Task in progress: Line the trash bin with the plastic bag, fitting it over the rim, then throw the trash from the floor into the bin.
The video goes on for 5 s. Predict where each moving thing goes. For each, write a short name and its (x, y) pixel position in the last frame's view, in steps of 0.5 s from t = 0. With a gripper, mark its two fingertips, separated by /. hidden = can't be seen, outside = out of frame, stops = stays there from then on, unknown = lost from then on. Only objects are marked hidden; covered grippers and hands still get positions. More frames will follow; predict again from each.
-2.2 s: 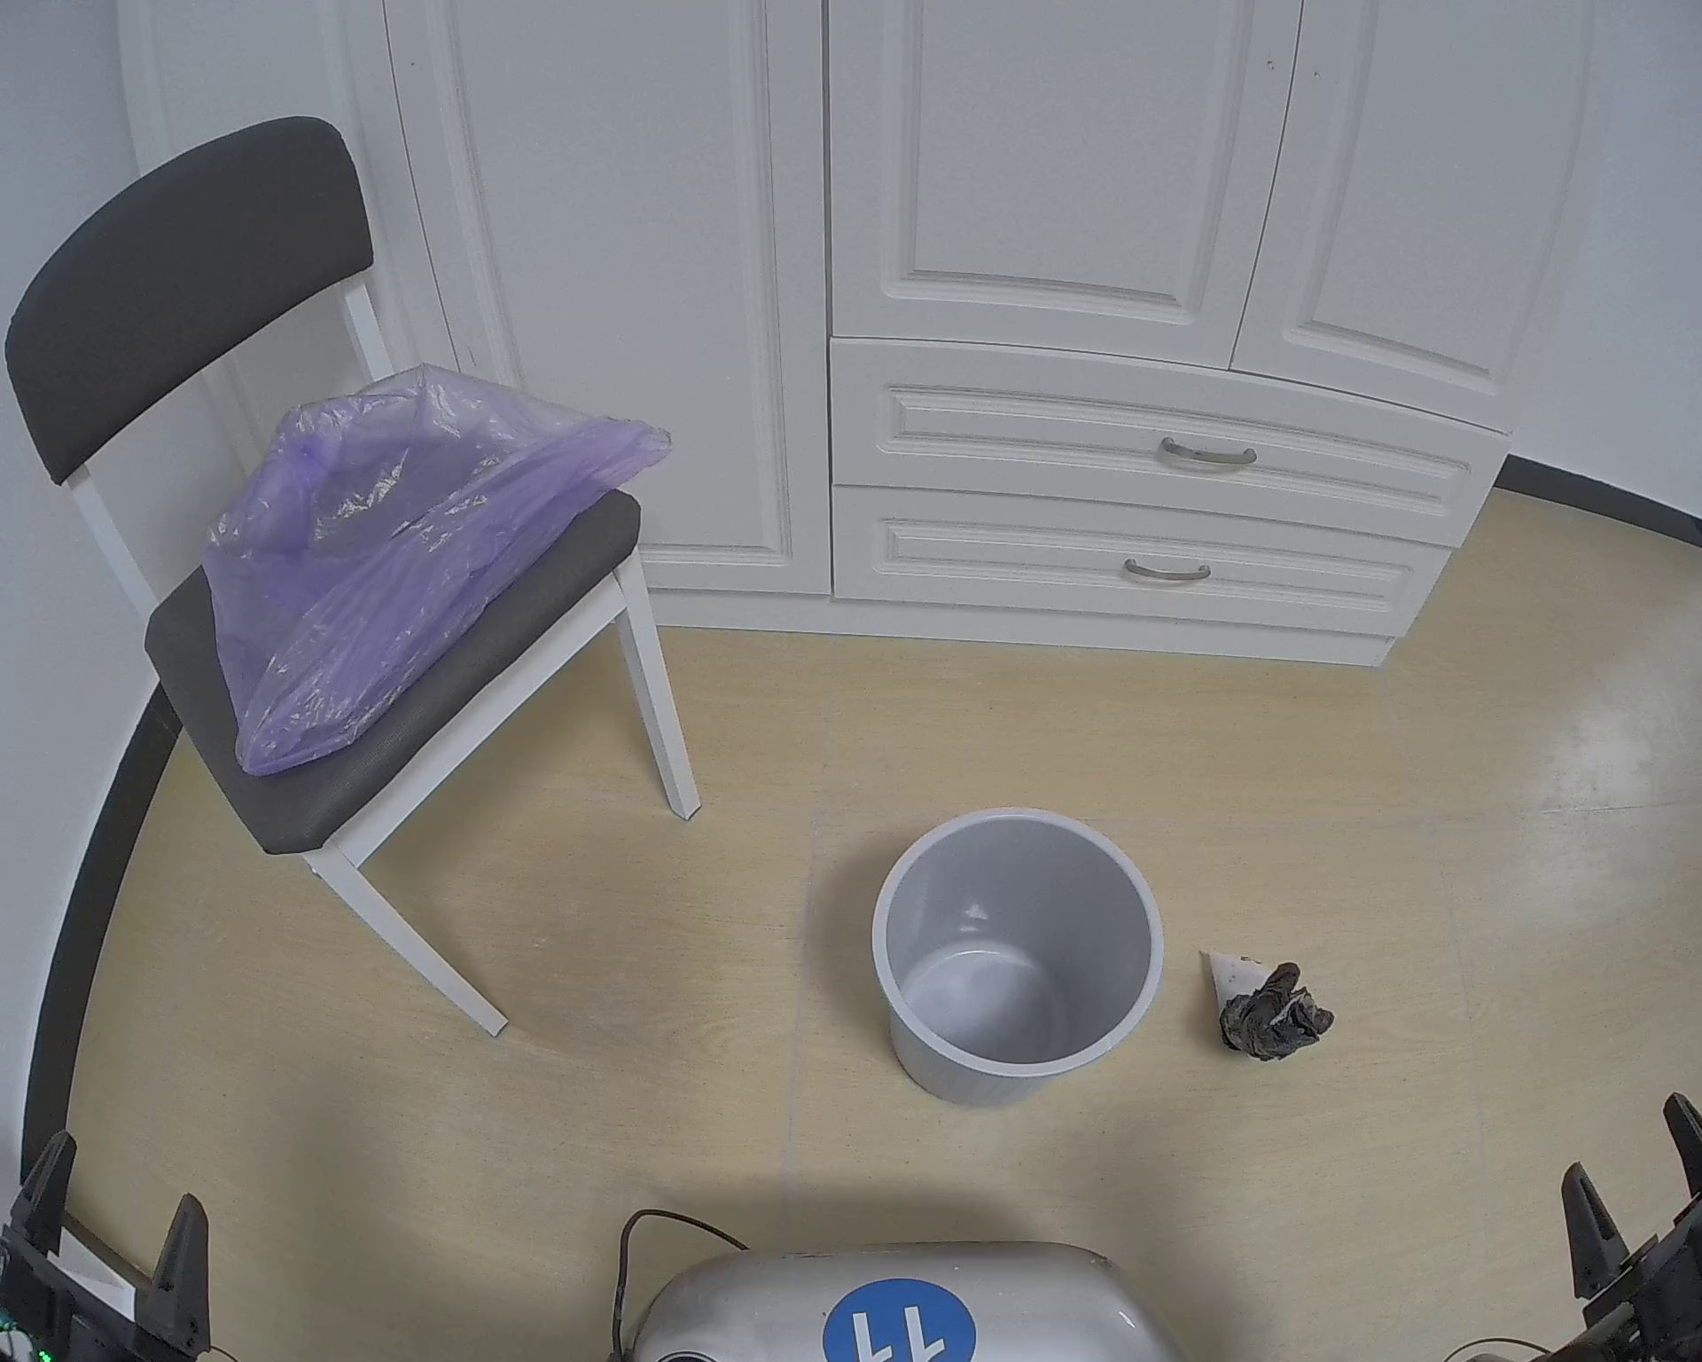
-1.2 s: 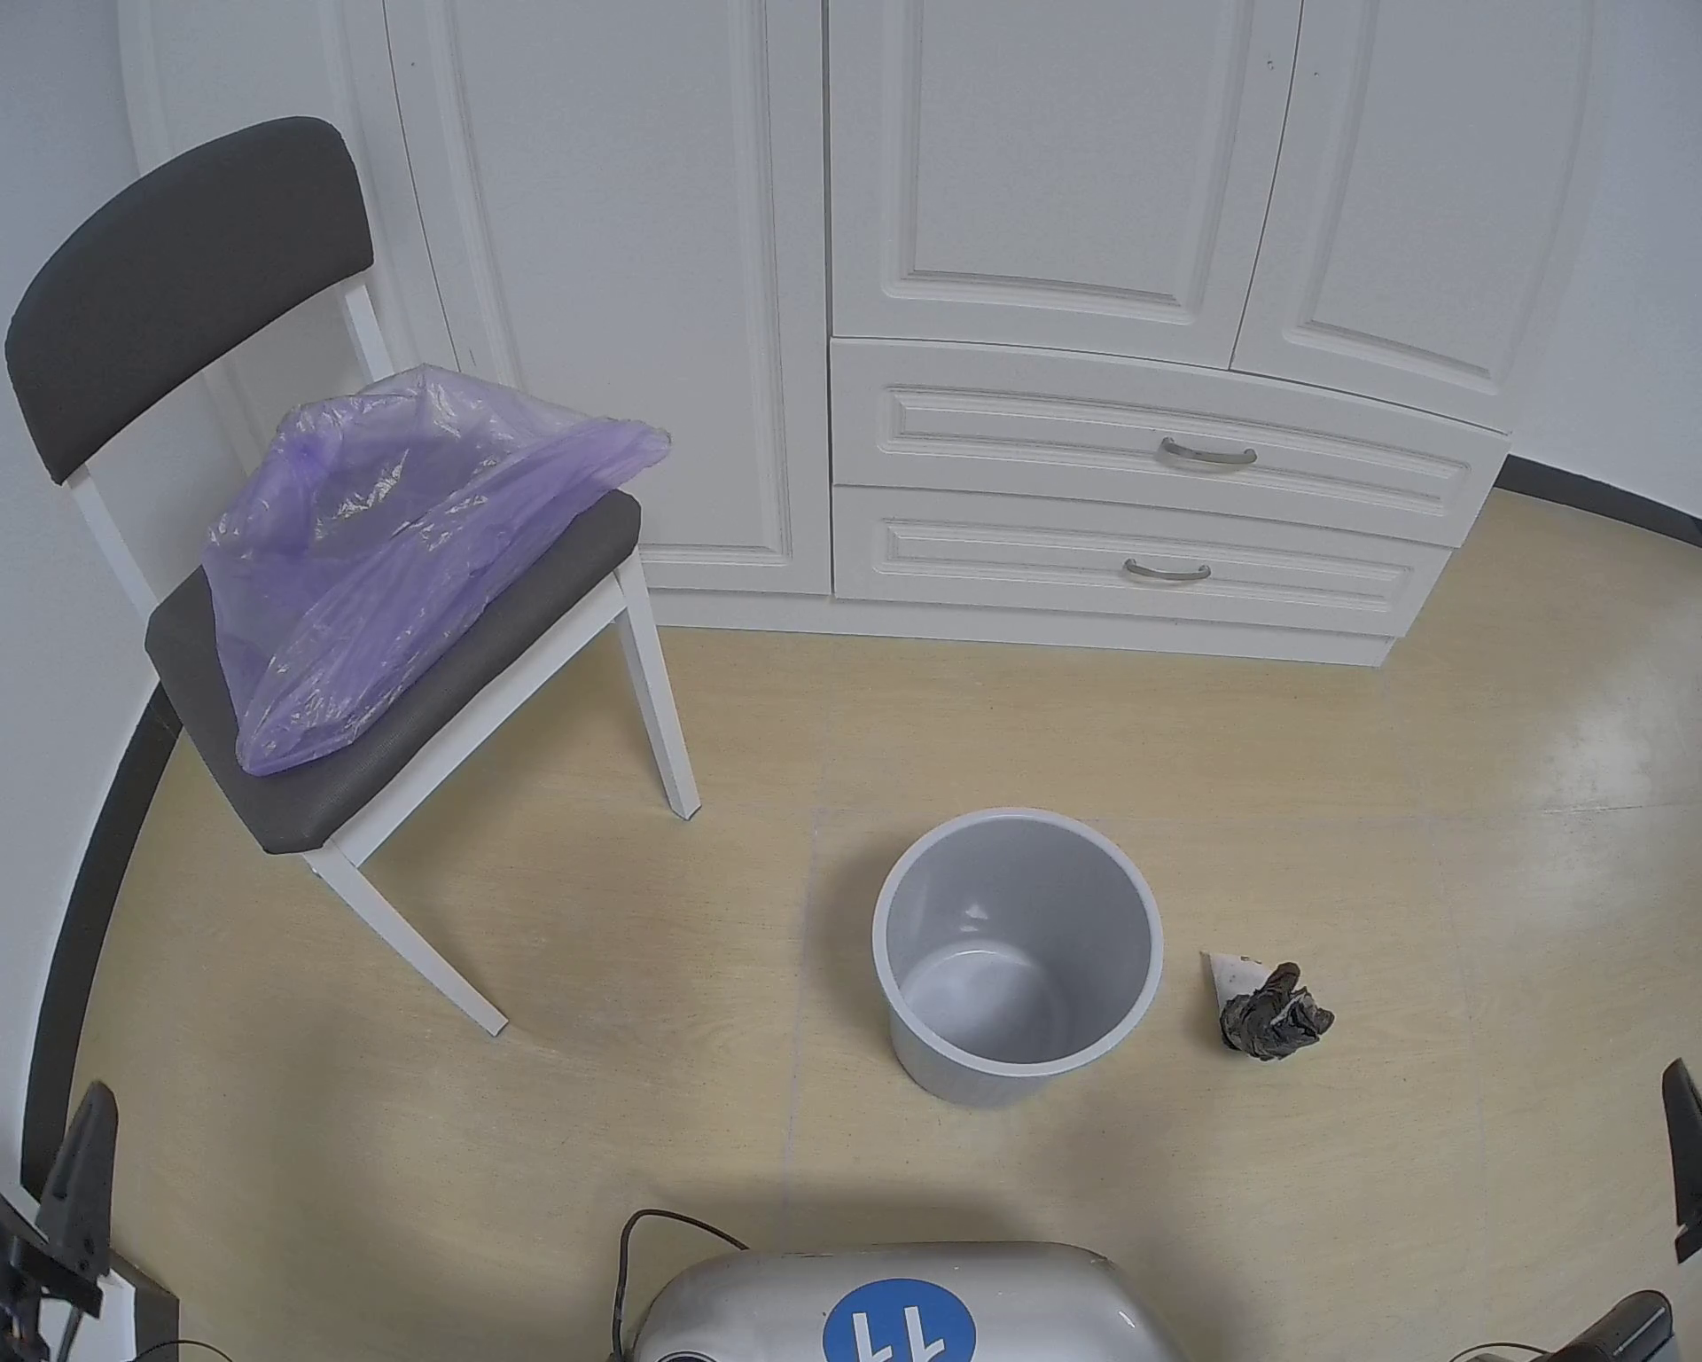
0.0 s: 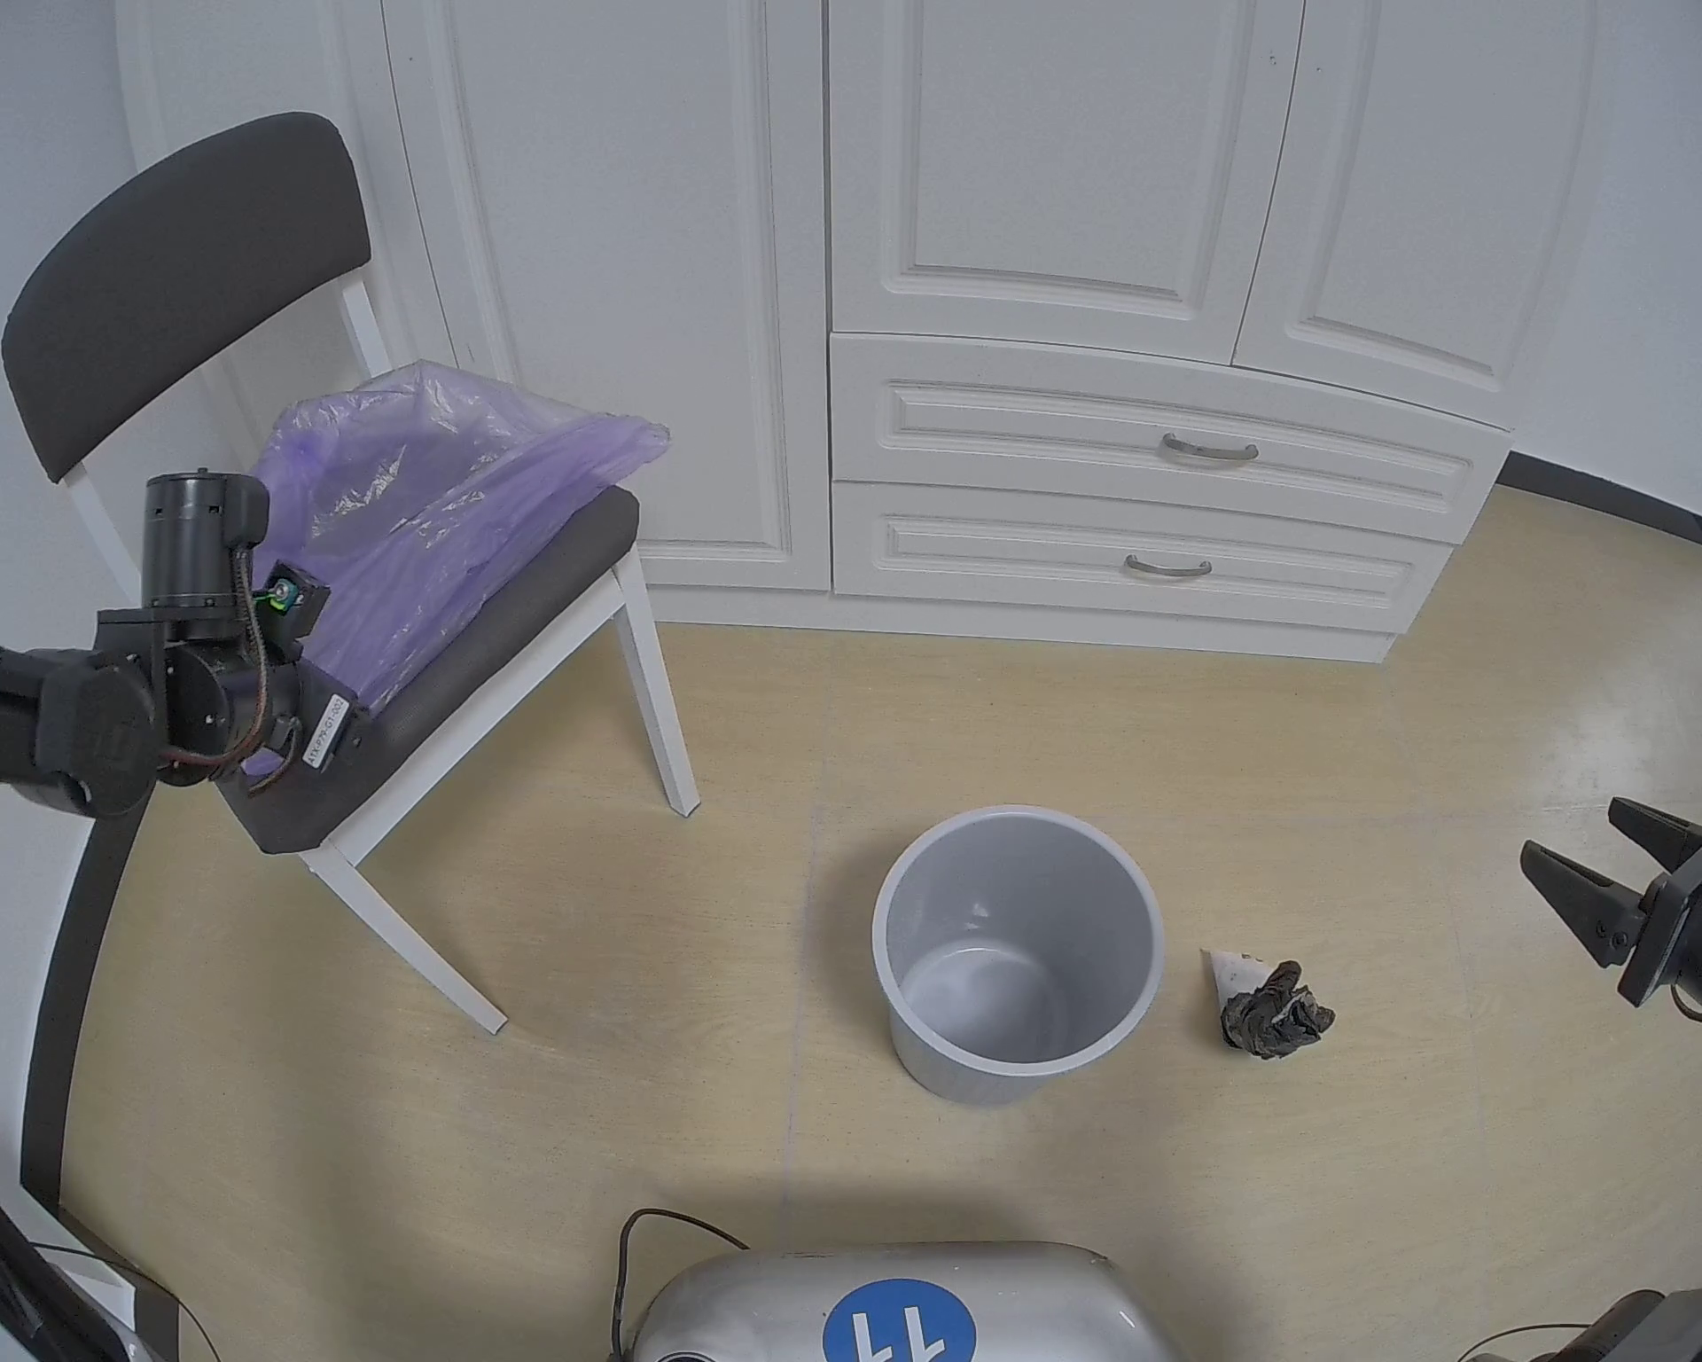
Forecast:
purple plastic bag: (399, 543) (399, 543) (403, 507) (407, 492) (422, 500) (431, 509) (425, 504) (436, 491) (517, 493) (712, 484) (845, 533)
robot's left gripper: (246, 634)/(358, 709) (260, 623)/(364, 693) (224, 570)/(327, 631) (219, 510)/(324, 567) (280, 529)/(387, 587) (304, 544)/(411, 600) (281, 555)/(386, 609) (337, 579)/(342, 582) (463, 484)/(470, 486) (665, 434)/(675, 435) (767, 457)/(778, 460)
robot's right gripper: (1531, 853)/(1613, 811) (1512, 857)/(1596, 818) (1513, 855)/(1597, 815) (1516, 853)/(1599, 814) (1513, 858)/(1597, 818) (1512, 859)/(1596, 818) (1510, 861)/(1594, 821) (1509, 864)/(1593, 823) (1468, 871)/(1559, 817) (1319, 898)/(1426, 857) (1319, 780)/(1419, 796)

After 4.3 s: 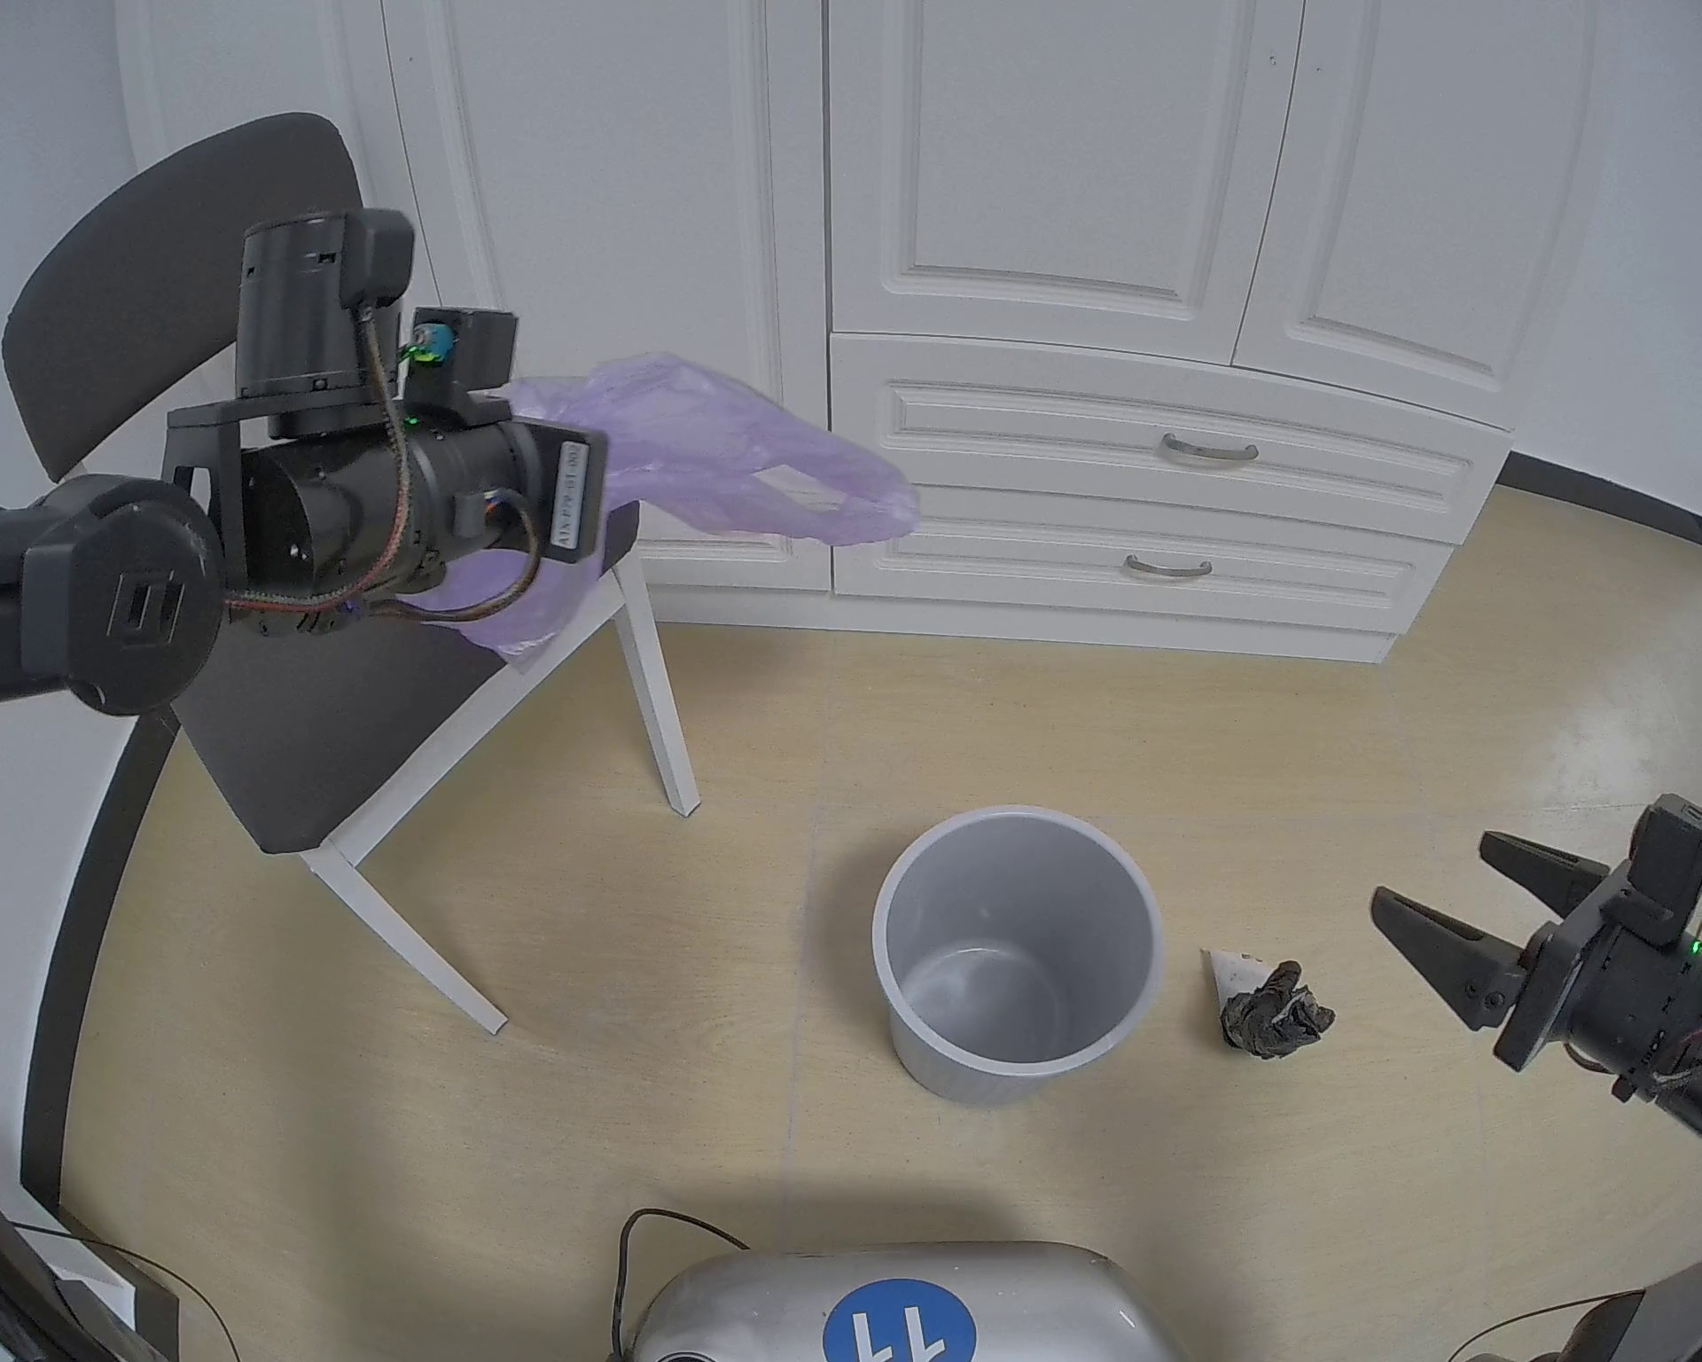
purple plastic bag: (633, 487) (830, 479) (868, 615) (903, 739) (920, 810) (925, 856) (957, 894) (995, 926) (1058, 976) (1068, 969) (1078, 961)
robot's left gripper: (578, 447)/(587, 448) (742, 449)/(753, 452) (860, 478)/(872, 482) (1006, 544)/(1018, 550) (1051, 623)/(1063, 632) (1050, 623)/(1062, 632) (1125, 610)/(1138, 622) (1214, 719)/(1228, 736) (1264, 711)/(1280, 729) (1362, 616)/(1381, 636) (1320, 718)/(1337, 738)
robot's right gripper: (1384, 899)/(1486, 844) (1291, 874)/(1400, 854) (1304, 652)/(1393, 725) (1219, 555)/(1309, 643) (1136, 589)/(1227, 668) (1094, 736)/(1187, 781) (1124, 749)/(1211, 788) (1138, 665)/(1209, 731) (1135, 714)/(1192, 773) (1155, 725)/(1209, 779) (1205, 731)/(1210, 738)

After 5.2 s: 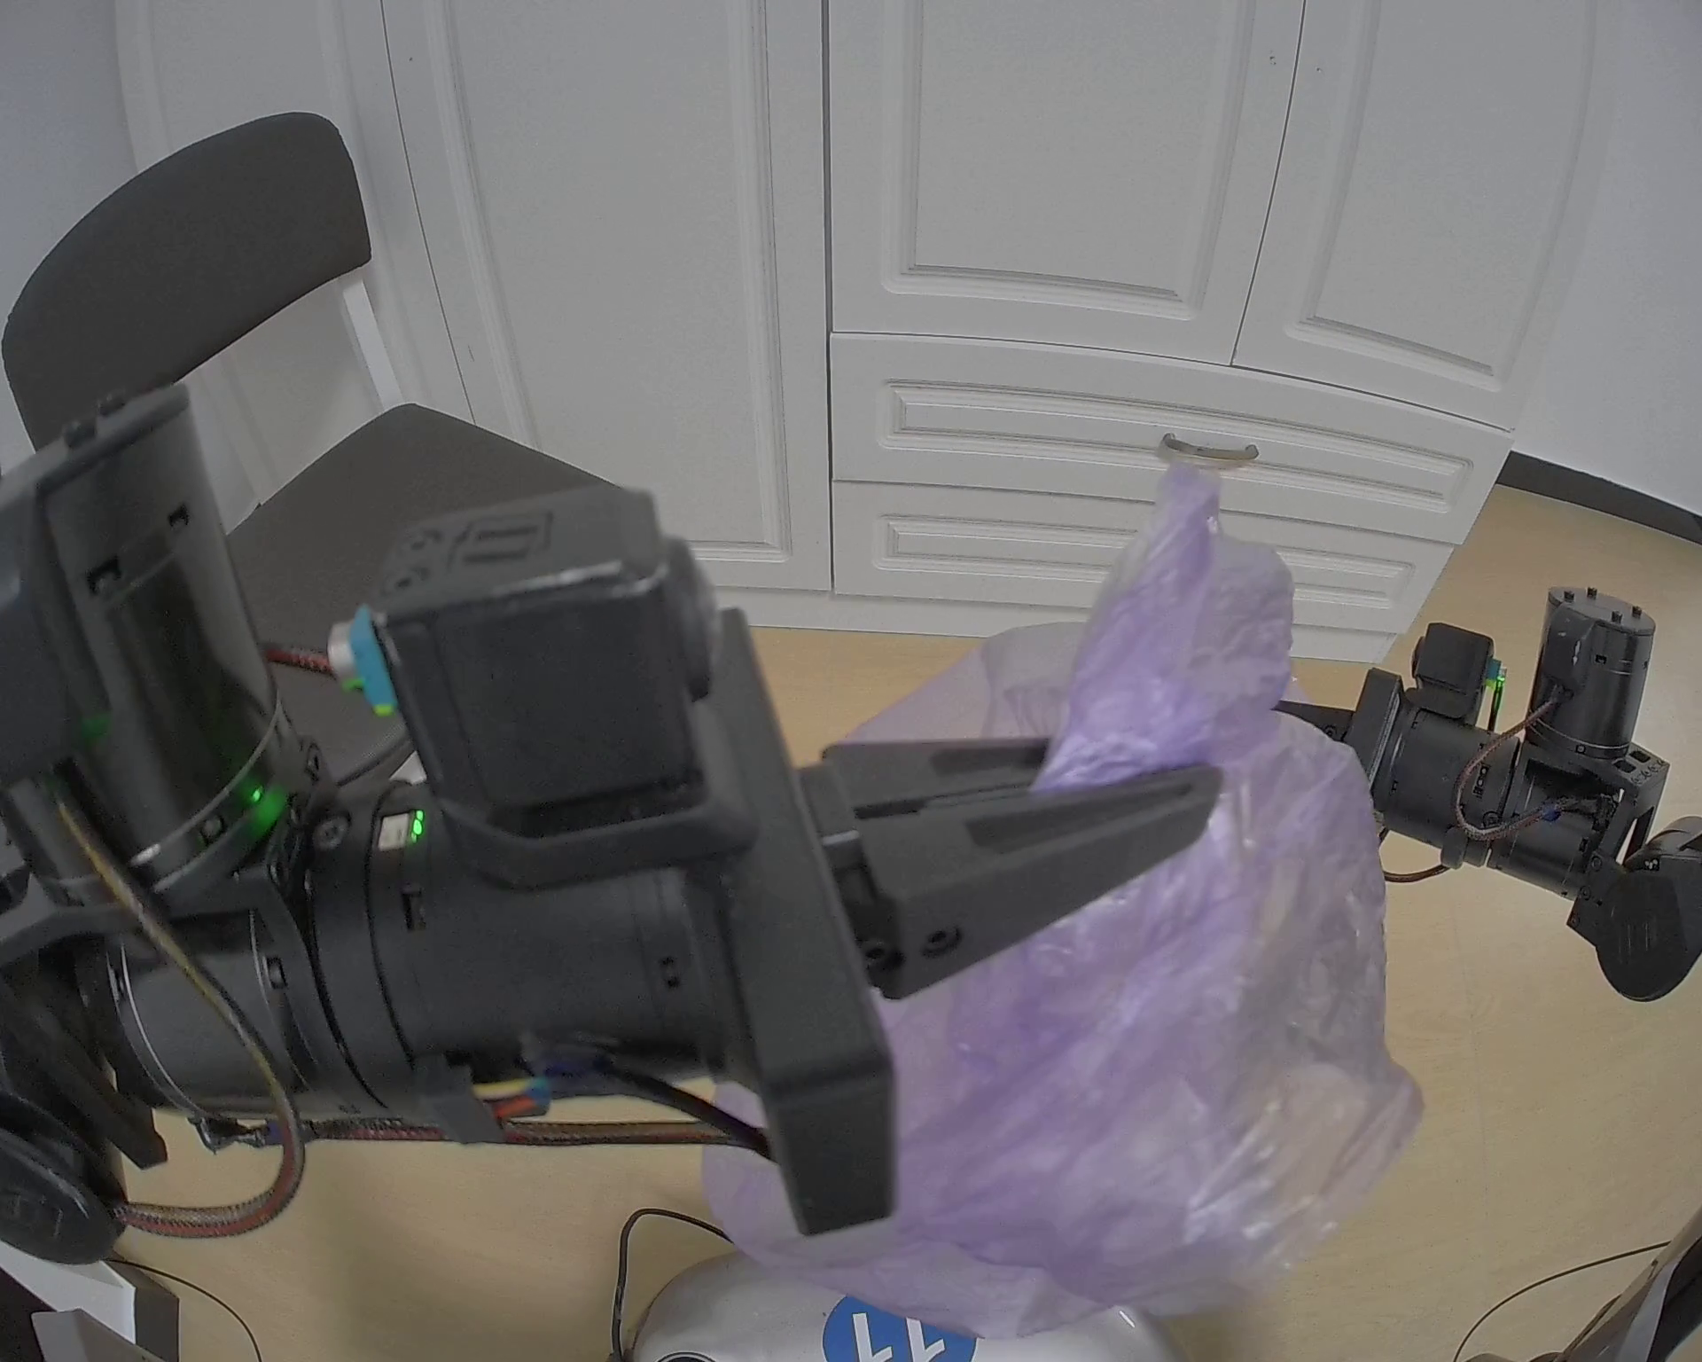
purple plastic bag: (1082, 958) (1024, 803) (1003, 846) (997, 846) (997, 875) (1028, 896) (1063, 909) (1073, 889) (1066, 852) (1075, 896) (1085, 939)
robot's left gripper: (1191, 763)/(1205, 779) (880, 815)/(889, 822) (827, 856)/(867, 879) (782, 821)/(914, 881) (740, 834)/(866, 888) (735, 936)/(848, 990) (816, 973)/(926, 1032) (886, 1023)/(900, 1031) (832, 855)/(838, 857) (897, 799)/(904, 801) (1006, 865)/(1013, 868)
robot's right gripper: (1231, 712)/(1234, 714) (1292, 673)/(1295, 675) (1214, 705)/(1218, 705) (1183, 719)/(1188, 719) (1188, 715)/(1192, 715) (1206, 684)/(1210, 685) (1213, 667)/(1217, 667) (1221, 656)/(1224, 657) (1265, 635)/(1268, 636) (1247, 818)/(1251, 816) (1220, 906)/(1224, 902)

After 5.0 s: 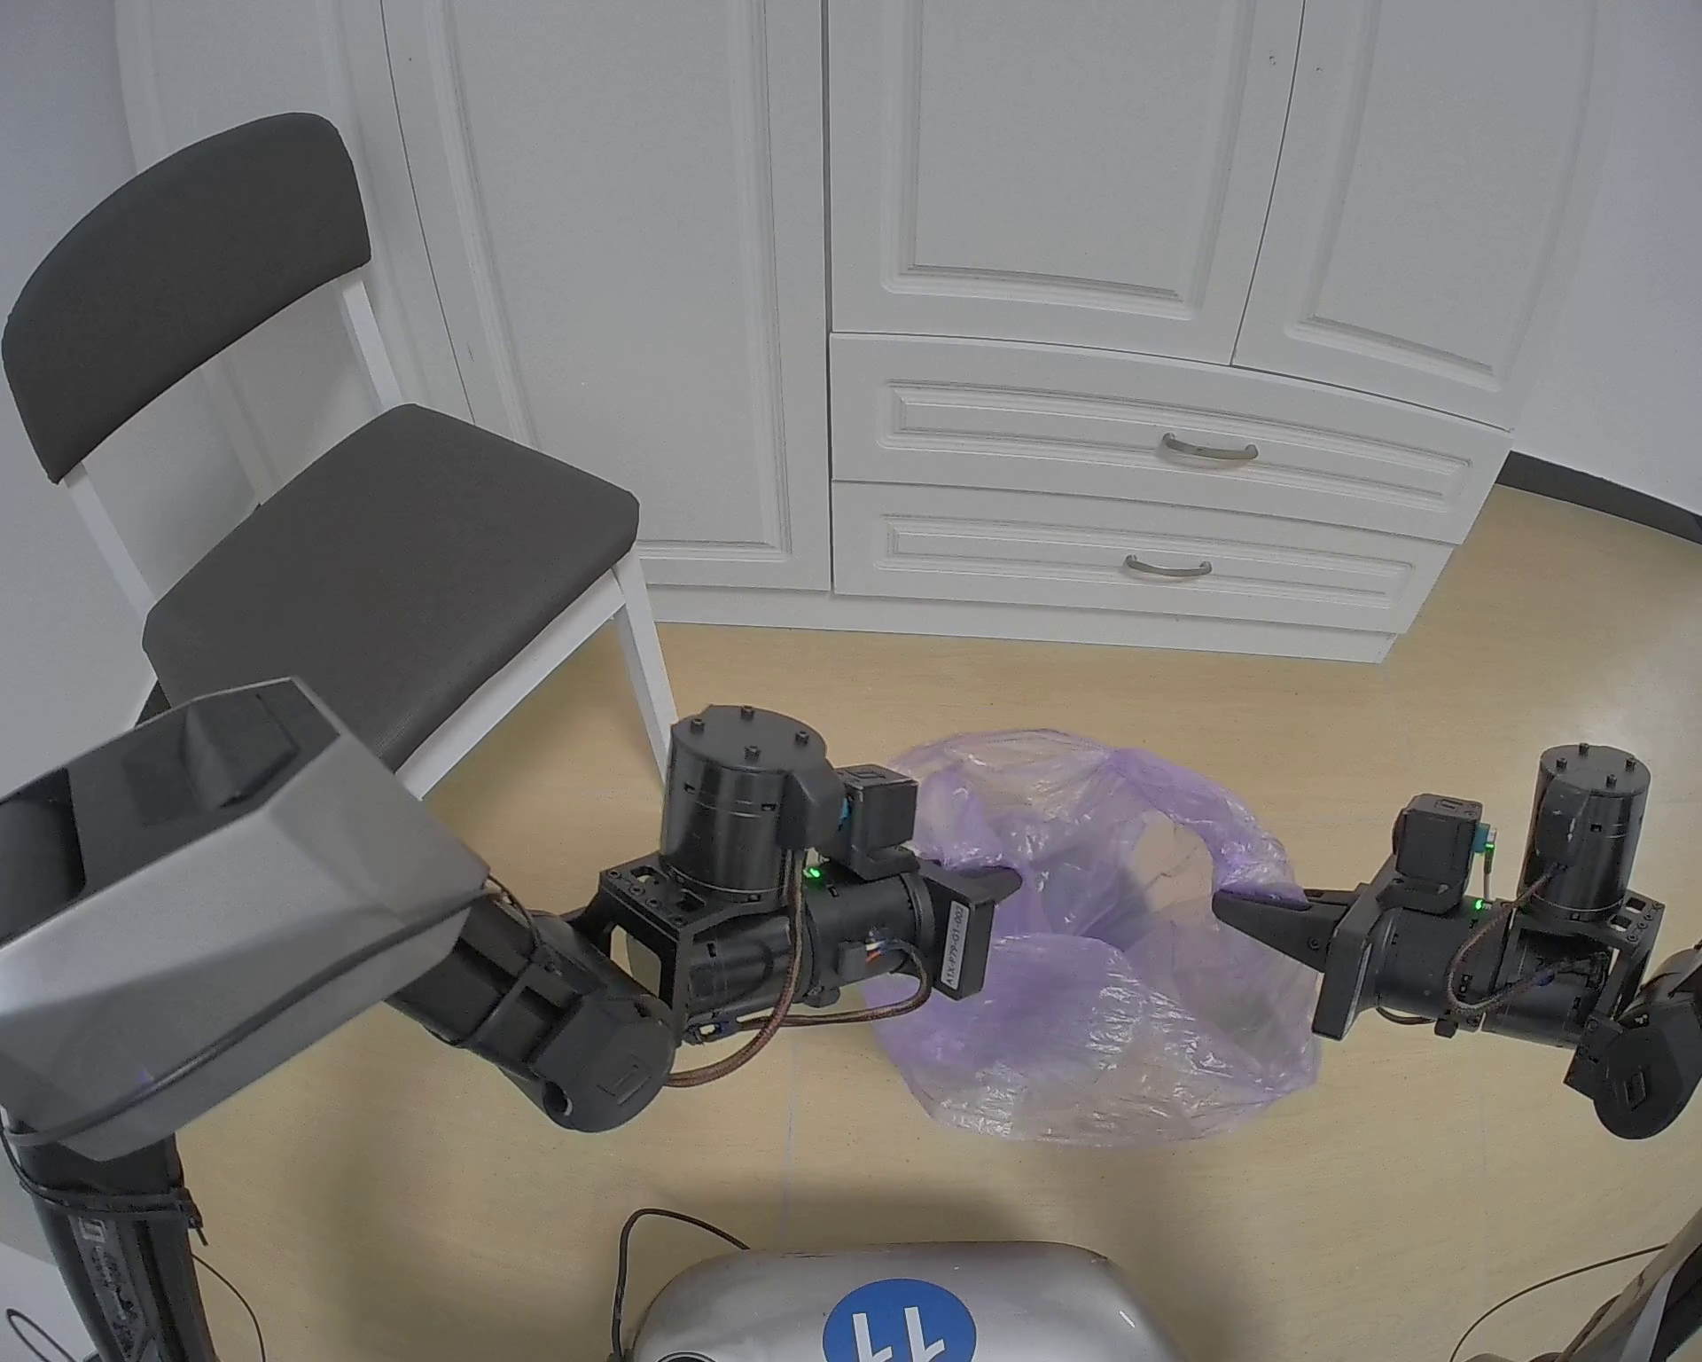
purple plastic bag: (1085, 939) (1066, 896) (1052, 861) (1019, 880) (1004, 888) (1018, 891) (1056, 891) (1074, 898) (1071, 937) (1058, 979) (1049, 977)
robot's left gripper: (1006, 865)/(1013, 868) (1041, 816)/(1047, 818) (1035, 778)/(1041, 779) (988, 817)/(994, 818) (966, 828)/(972, 829) (1000, 826)/(1007, 827) (1059, 849)/(1065, 850) (1001, 878)/(1008, 879) (936, 898)/(943, 899) (884, 955)/(891, 956) (885, 937)/(892, 938)
robot's right gripper: (1220, 906)/(1224, 902) (1157, 877)/(1161, 875) (1078, 856)/(1082, 856) (1013, 882)/(1017, 883) (939, 889)/(942, 890) (997, 894)/(1001, 895) (1091, 840)/(1094, 842) (1184, 832)/(1188, 831) (1226, 888)/(1231, 886) (1219, 961)/(1223, 957) (1210, 969)/(1215, 966)

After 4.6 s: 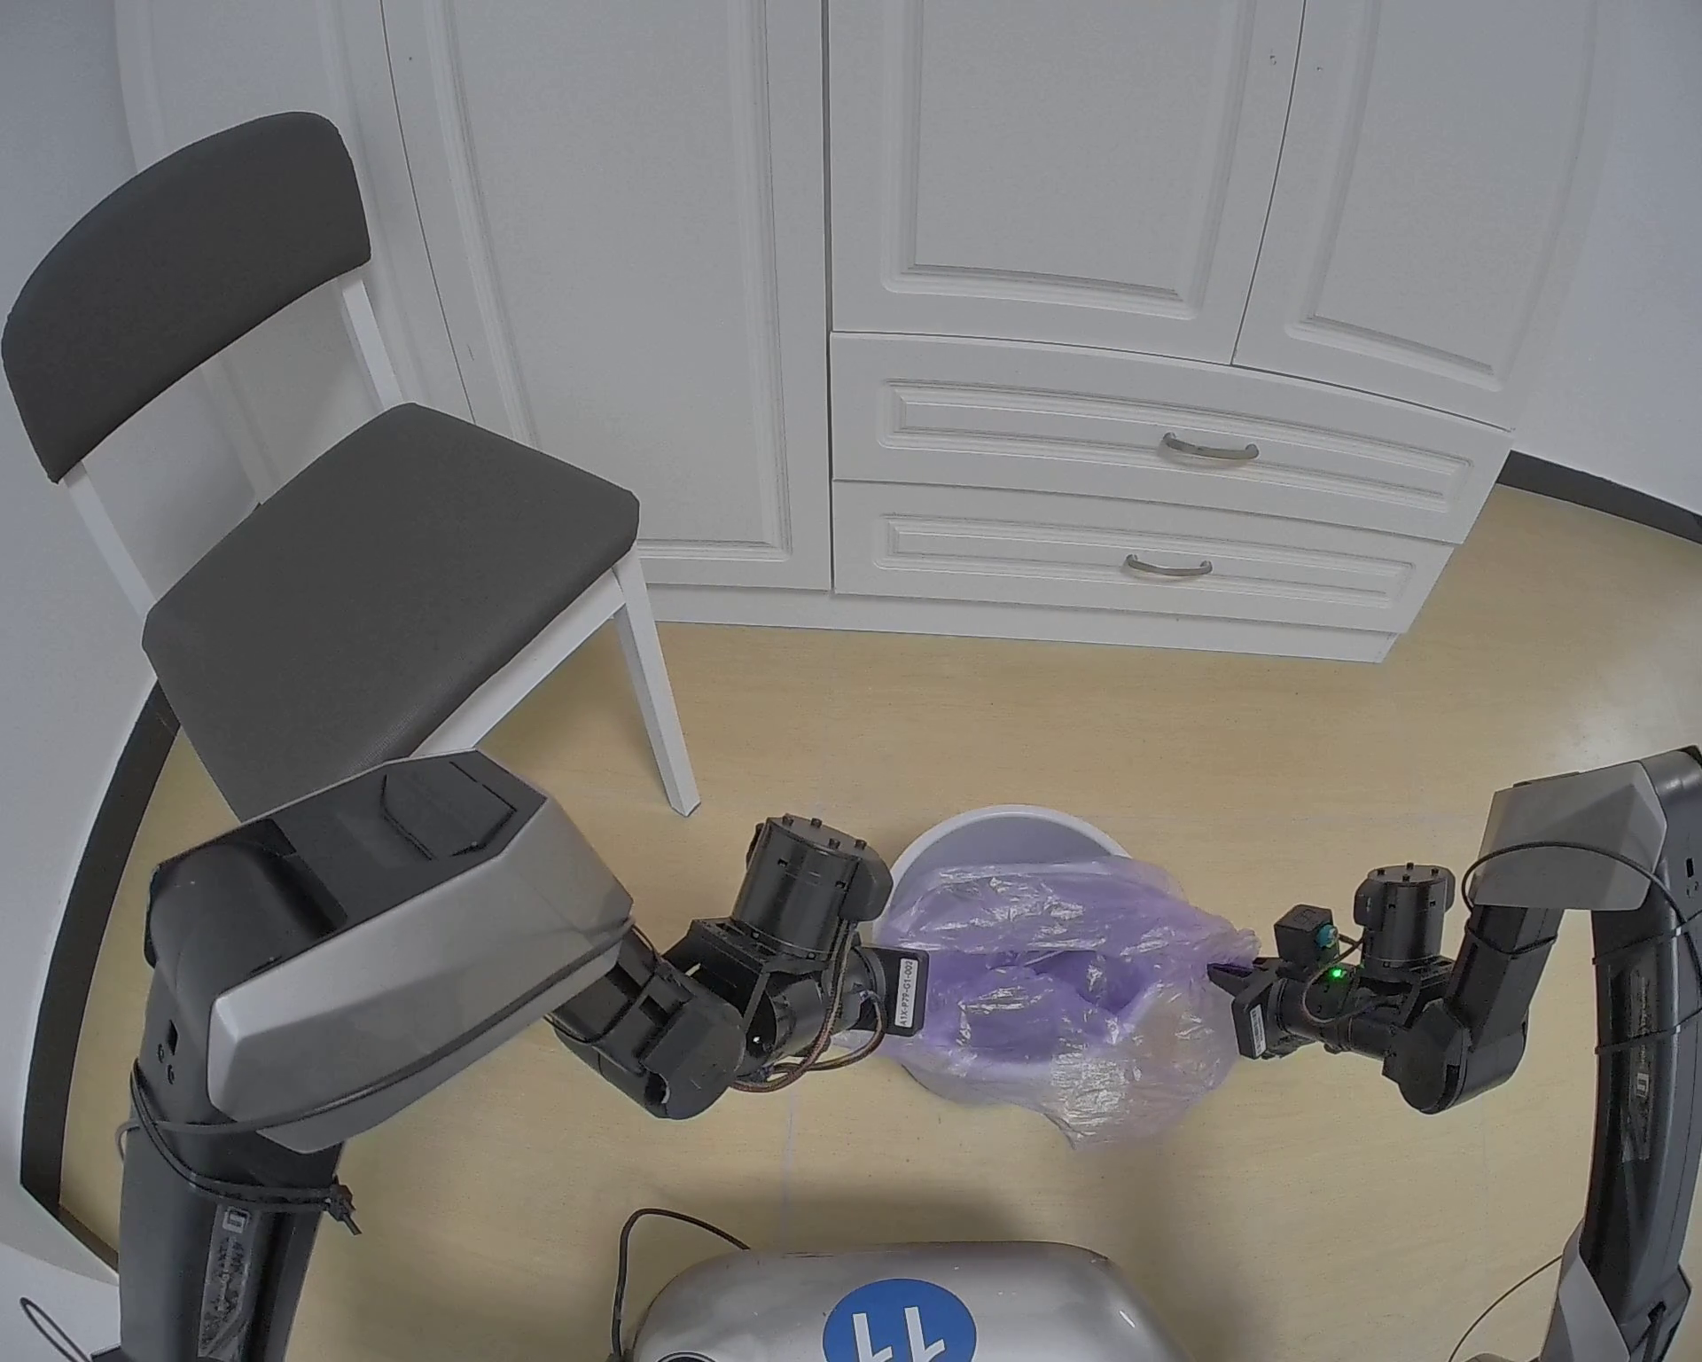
purple plastic bag: (1056, 987) (1047, 975) (1038, 962) (1034, 959) (1033, 961) (1030, 960) (1017, 933) (1000, 900) (1002, 906) (1033, 920) (1045, 922)
robot's left gripper: (884, 958)/(891, 959) (880, 927)/(887, 928) (872, 878)/(879, 879) (902, 905)/(910, 905) (891, 907)/(897, 908) (891, 901)/(898, 901) (862, 876)/(869, 875) (851, 817)/(857, 817) (850, 839)/(857, 839) (843, 887)/(852, 887) (754, 873)/(880, 896)
robot's right gripper: (1214, 971)/(1218, 967) (1209, 959)/(1214, 957) (1208, 930)/(1227, 918) (1175, 944)/(1258, 874) (1127, 941)/(1216, 858) (1073, 917)/(1147, 850) (1087, 784)/(1092, 780) (1065, 735)/(1071, 731) (1031, 785)/(1130, 740) (1078, 765)/(1174, 746) (1110, 761)/(1203, 742)

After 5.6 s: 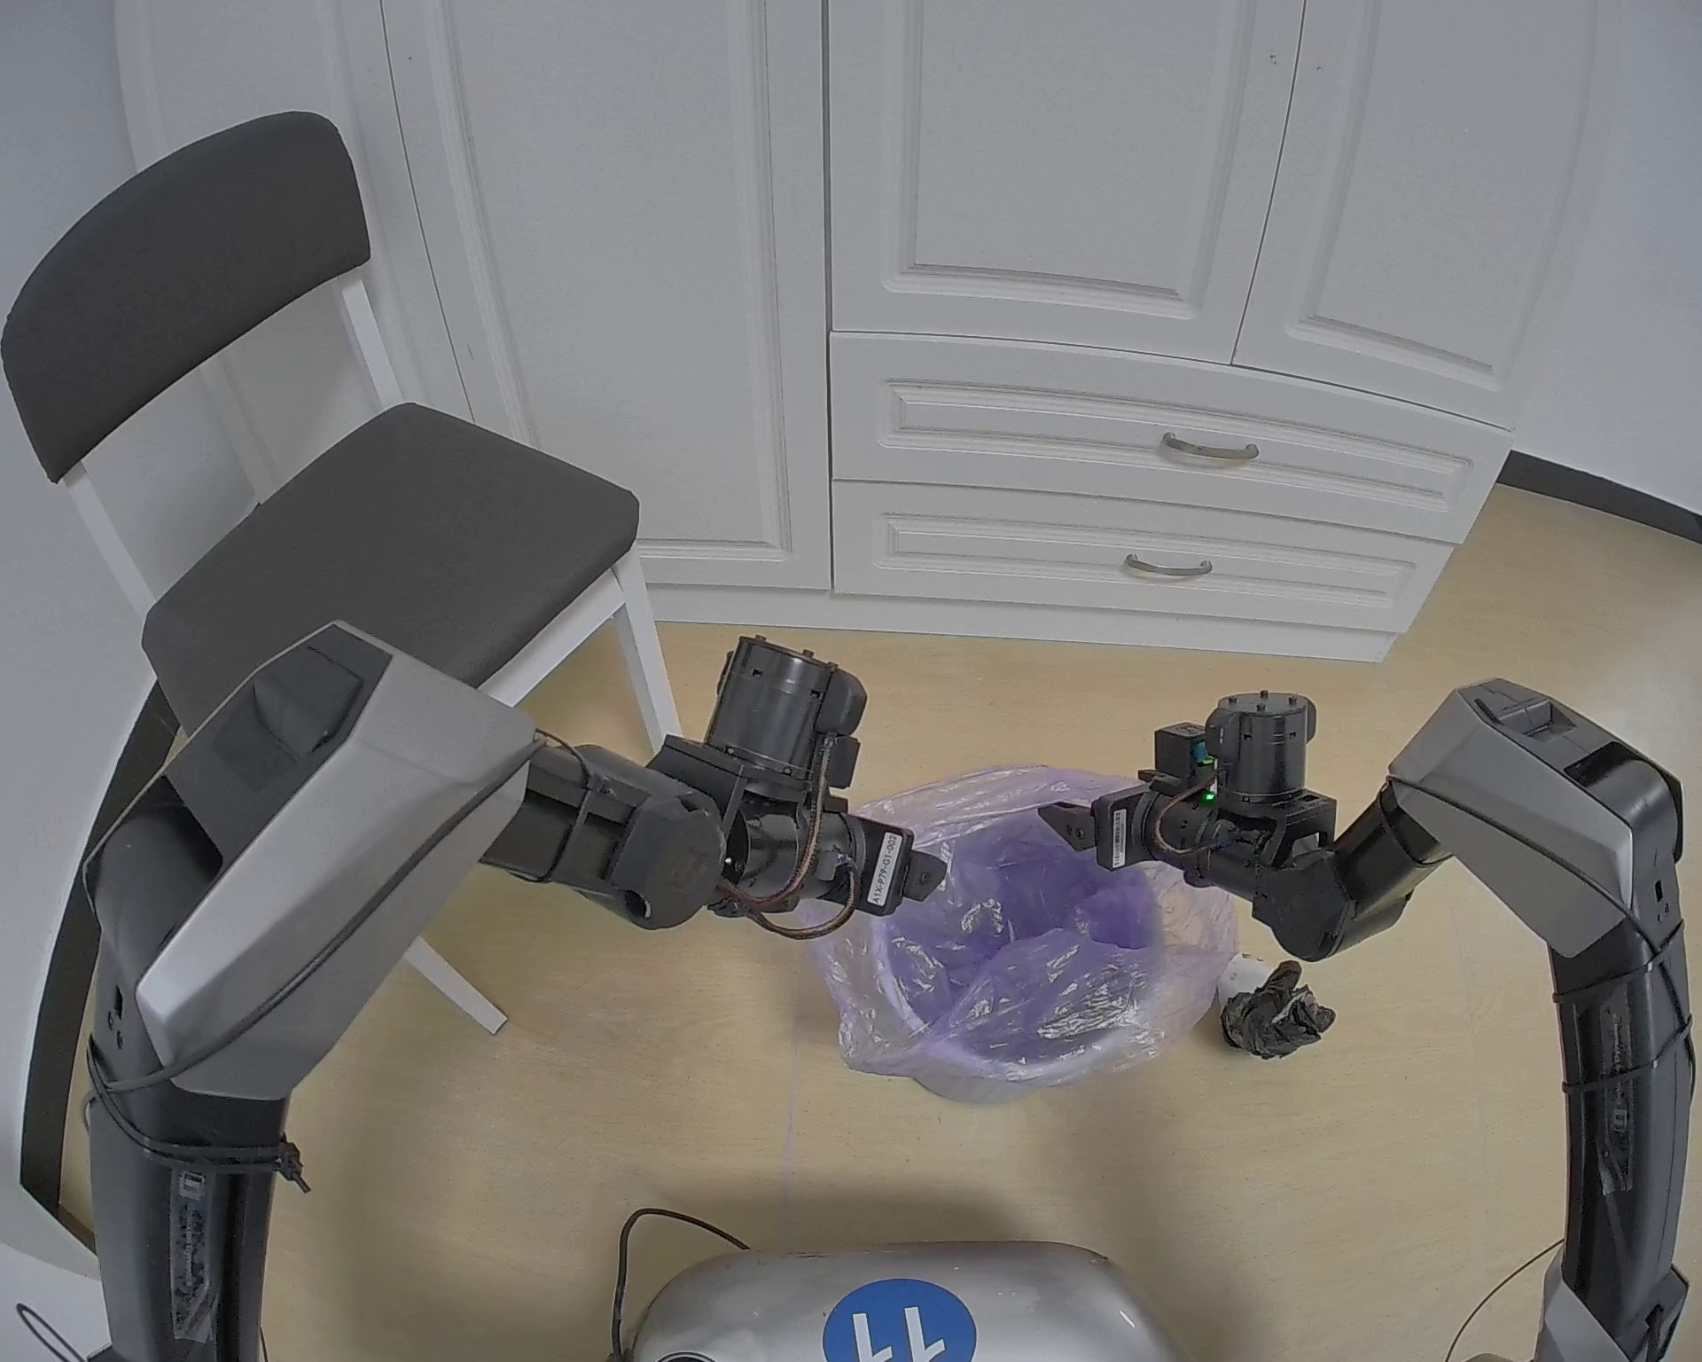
robot's left gripper: (808, 830)/(933, 866) (781, 797)/(898, 833) (774, 794)/(887, 825) (755, 775)/(864, 795) (746, 840)/(851, 864) (744, 802)/(857, 818) (766, 817)/(890, 839) (760, 814)/(895, 836) (751, 840)/(890, 867) (765, 863)/(902, 891) (763, 868)/(899, 895)
robot's right gripper: (1047, 804)/(1142, 778) (1099, 782)/(1194, 756) (1139, 806)/(1228, 779) (1138, 791)/(1225, 779) (1128, 823)/(1213, 815) (1150, 818)/(1237, 810) (1123, 839)/(1217, 807) (1124, 953)/(1209, 881) (1115, 1080)/(1185, 983) (1122, 1070)/(1194, 979) (1145, 979)/(1224, 901)

